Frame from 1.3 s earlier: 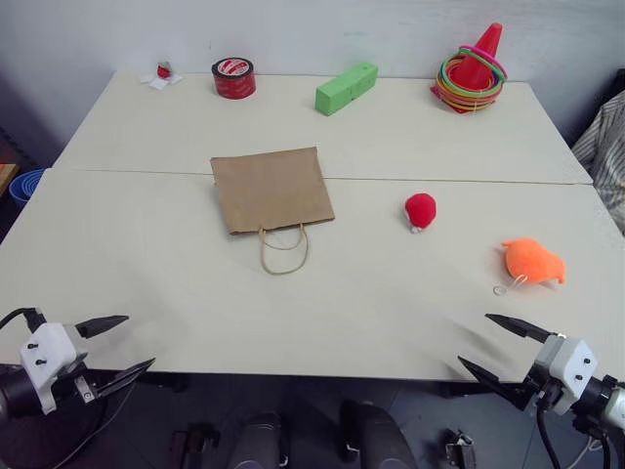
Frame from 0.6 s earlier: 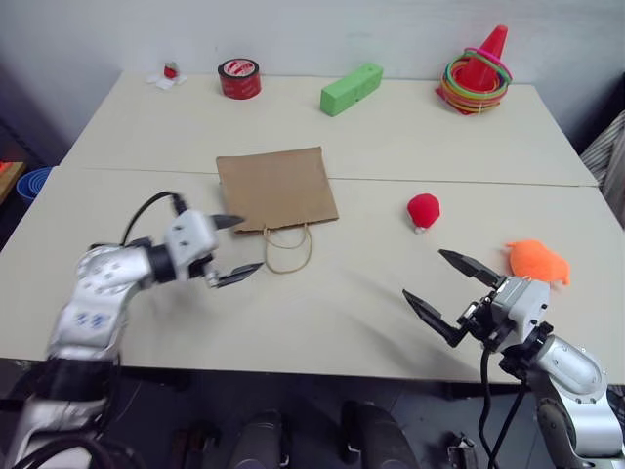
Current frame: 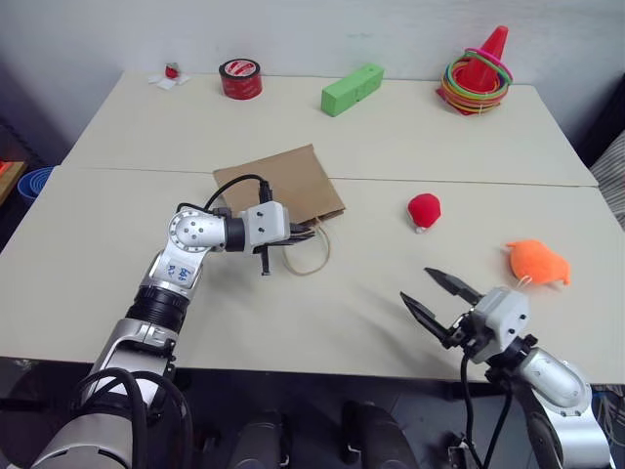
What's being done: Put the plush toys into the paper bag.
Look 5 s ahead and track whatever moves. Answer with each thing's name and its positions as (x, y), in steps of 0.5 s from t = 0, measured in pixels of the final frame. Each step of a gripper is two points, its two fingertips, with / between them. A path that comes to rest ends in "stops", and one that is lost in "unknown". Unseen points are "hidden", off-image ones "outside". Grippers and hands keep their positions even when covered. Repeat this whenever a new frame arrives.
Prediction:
brown paper bag: (279, 191) (281, 209) (283, 227) (285, 239) (287, 242) (293, 247) (293, 247) (293, 245) (291, 246) (274, 243) (260, 244)
orange plush toy: (536, 262) (536, 262) (536, 262) (536, 262) (536, 262) (536, 262) (536, 262) (536, 255) (474, 243) (365, 251) (305, 249)
left gripper: (312, 229)/(315, 234) (321, 200)/(322, 204) (329, 171)/(329, 175) (335, 134)/(335, 138) (342, 140)/(343, 145) (350, 167)/(350, 172) (351, 170)/(351, 174) (344, 166)/(344, 171) (336, 170)/(336, 174) (337, 177)/(337, 182) (342, 187)/(342, 192)
right gripper: (424, 268)/(399, 291) (382, 264)/(366, 280) (341, 259)/(332, 269) (308, 256)/(305, 260) (311, 261)/(308, 265) (377, 260)/(357, 285) (509, 276)/(466, 308) (570, 270)/(533, 289) (483, 244)/(472, 258) (372, 252)/(366, 264) (307, 244)/(300, 258)

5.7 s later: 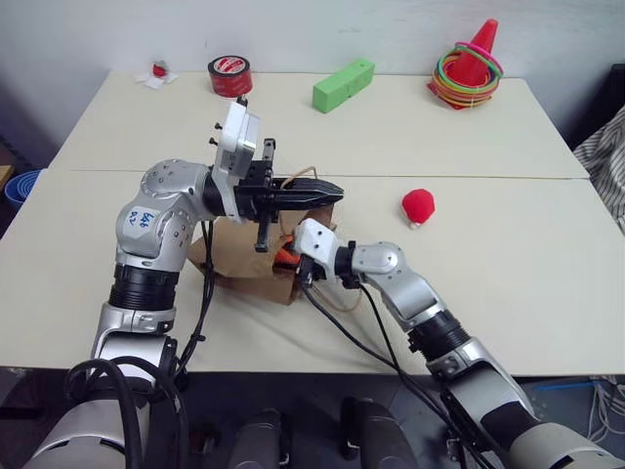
brown paper bag: (260, 249) (272, 249) (270, 246) (265, 244) (260, 244) (246, 246) (245, 248) (249, 250) (264, 249) (339, 231) (369, 225)
orange plush toy: (288, 254) (290, 254) (288, 253) (282, 252) (273, 251) (268, 251) (266, 253) (267, 259) (276, 259) (340, 247) (374, 244)
red plush toy: (422, 210) (422, 210) (421, 207) (420, 204) (309, 249) (281, 222) (280, 226) (285, 235) (298, 235) (371, 217) (398, 214)
left gripper: (344, 191)/(344, 195) (324, 179)/(324, 184) (315, 178)/(315, 184) (302, 178)/(302, 184) (311, 181)/(311, 186) (310, 192)/(310, 197) (310, 191)/(310, 196) (308, 195)/(308, 200) (309, 191)/(309, 196) (313, 168)/(313, 173) (325, 153)/(326, 174)
right gripper: (284, 245)/(276, 264) (386, 238)/(368, 278) (424, 223)/(400, 247) (426, 192)/(405, 203) (299, 238)/(292, 252) (279, 216)/(267, 228) (285, 215)/(266, 236) (319, 240)/(304, 266) (348, 259)/(341, 269) (422, 189)/(417, 193) (458, 194)/(451, 198)

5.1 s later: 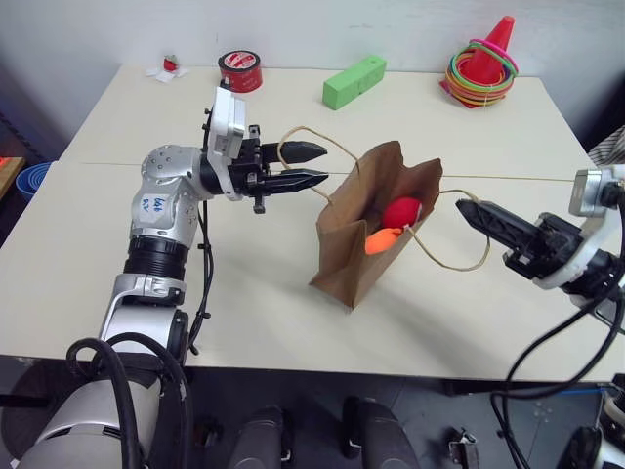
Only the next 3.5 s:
brown paper bag: (373, 224) (371, 225) (371, 224) (365, 217) (361, 217) (360, 239) (351, 255) (349, 251)
red plush toy: (401, 214) (397, 215) (397, 215) (393, 211) (389, 206) hidden hidden hidden
left gripper: (327, 150)/(329, 175) (289, 175)/(292, 227) (284, 226)/(293, 272) (316, 216)/(339, 257) (327, 218)/(346, 239) (327, 232)/(332, 235) (297, 231)/(299, 248) (276, 222)/(275, 257)
right gripper: (463, 199)/(455, 203) (485, 222)/(468, 243) (454, 258)/(442, 269) (356, 271)/(353, 274) (342, 269)/(339, 272) (411, 281)/(407, 286) (499, 286)/(486, 310) (505, 271)/(479, 319)

